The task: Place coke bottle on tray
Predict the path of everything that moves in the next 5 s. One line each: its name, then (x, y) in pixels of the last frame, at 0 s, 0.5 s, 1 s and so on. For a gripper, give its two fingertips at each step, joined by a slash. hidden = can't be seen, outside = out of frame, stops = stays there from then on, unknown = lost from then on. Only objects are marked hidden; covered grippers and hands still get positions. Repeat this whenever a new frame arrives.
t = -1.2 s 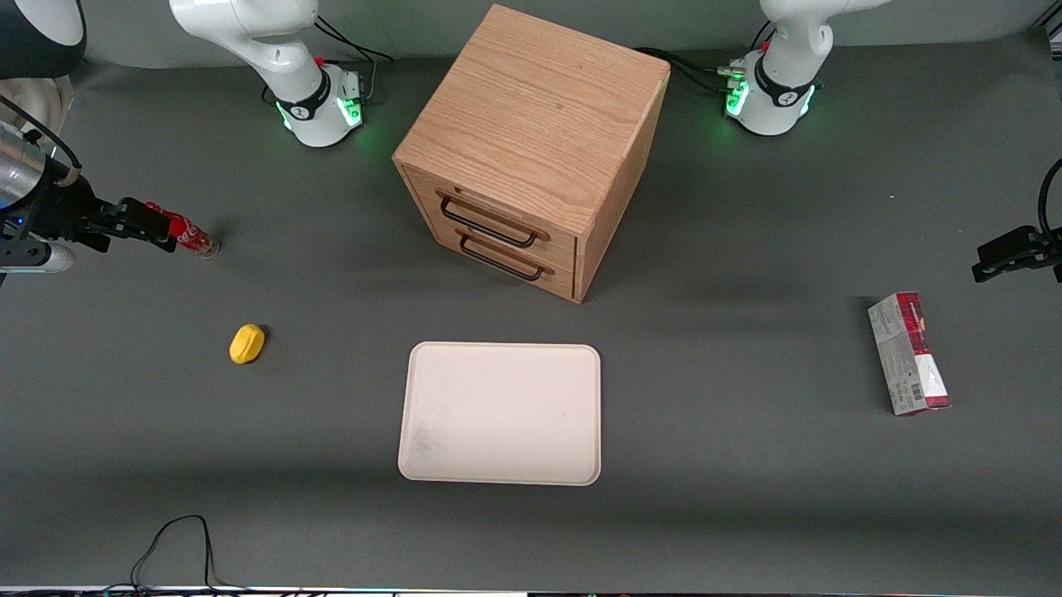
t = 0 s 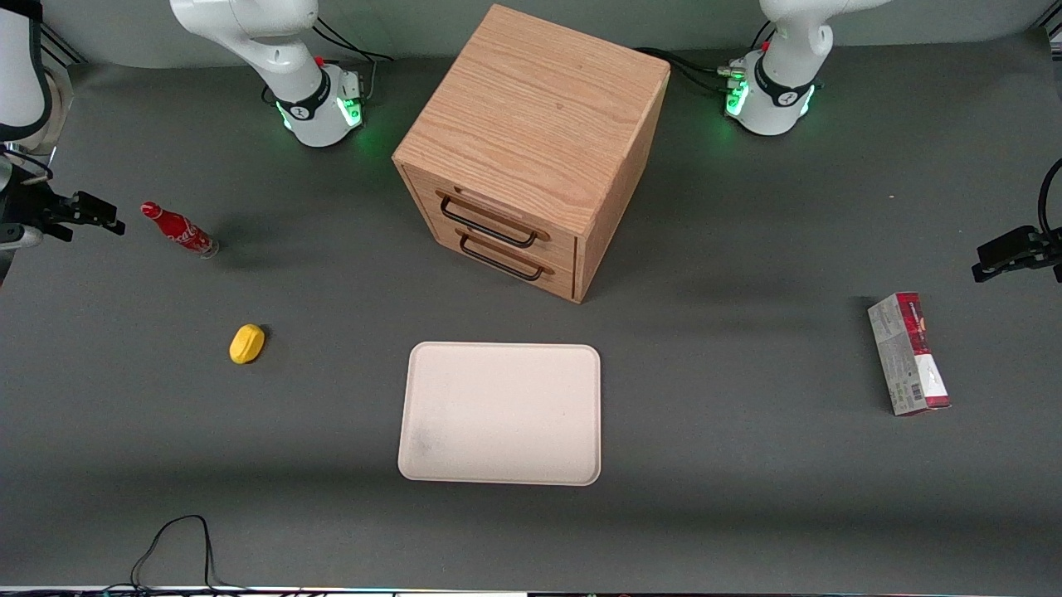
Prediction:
red coke bottle: (183, 231) (183, 231) (183, 231) (183, 231) (183, 231) (180, 233) (171, 244) (172, 275) (189, 312) (254, 340) (342, 382)
gripper: (74, 238)/(122, 232) (118, 234)/(160, 228) (138, 230)/(177, 223) (141, 227)/(180, 219) (150, 227)/(180, 221) (157, 226)/(174, 223) (142, 235)/(160, 234) (129, 268)/(149, 269) (147, 308)/(169, 311) (210, 328)/(232, 335) (322, 381)/(343, 389)

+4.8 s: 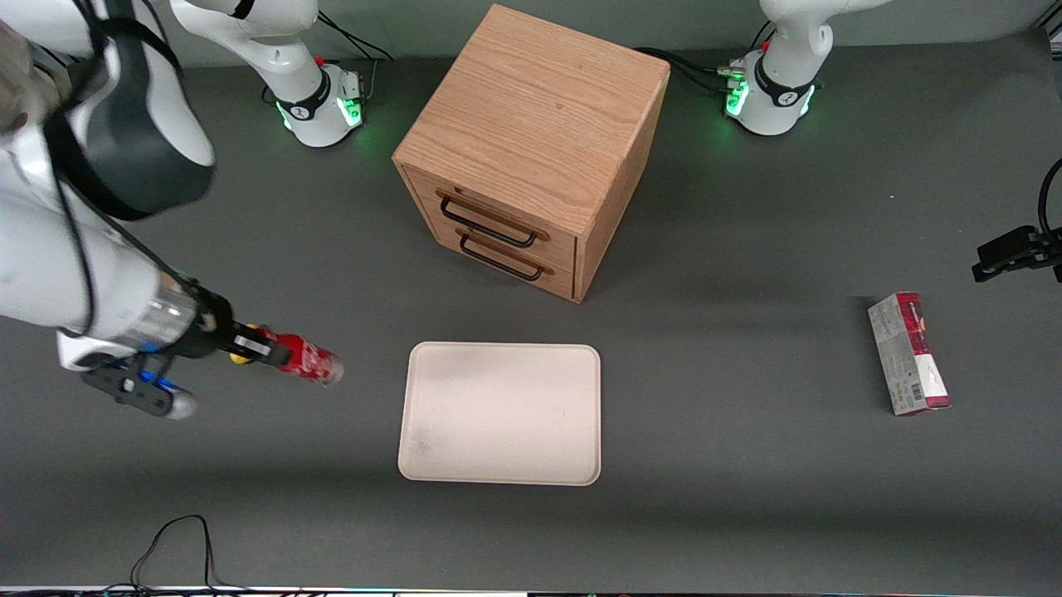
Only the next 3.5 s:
red coke bottle: (302, 357) (386, 411) (413, 432) (421, 434) stops
gripper: (270, 351)/(291, 359) (362, 404)/(382, 412) (385, 424)/(404, 431) (395, 428)/(417, 435) (378, 436)/(423, 452) (311, 419)/(364, 426) (206, 346)/(264, 342) (118, 244)/(176, 241)

